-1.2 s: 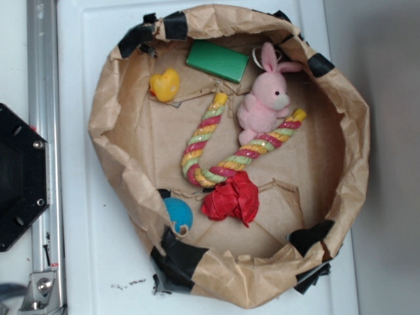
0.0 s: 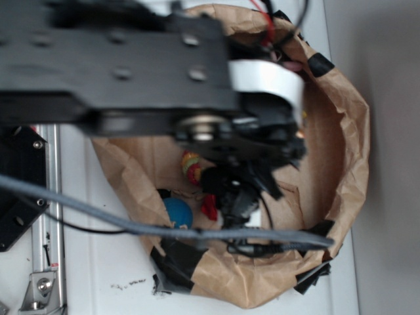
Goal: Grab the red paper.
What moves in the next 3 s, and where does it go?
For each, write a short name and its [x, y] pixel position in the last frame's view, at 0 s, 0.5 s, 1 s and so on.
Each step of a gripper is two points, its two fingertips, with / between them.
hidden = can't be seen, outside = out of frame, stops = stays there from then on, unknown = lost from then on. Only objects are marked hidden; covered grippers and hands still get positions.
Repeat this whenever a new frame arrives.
crumpled red paper: [231, 199] [231, 199] [229, 201] [225, 208] [226, 187] [227, 159] [228, 142]
pink plush bunny: [264, 98] [264, 98] [260, 97] [247, 94] hidden hidden hidden
blue ball: [175, 216] [175, 216] [175, 216] hidden hidden hidden [190, 211]
multicolored twisted rope: [230, 146] [230, 146] [228, 146] [224, 146] [222, 145] stops
black robot gripper: [240, 174]/[253, 125] [233, 201]/[253, 151] [227, 217]/[248, 173] [221, 219]/[235, 187] [226, 198]/[237, 170] [235, 171]/[243, 144] [240, 154]/[246, 128]

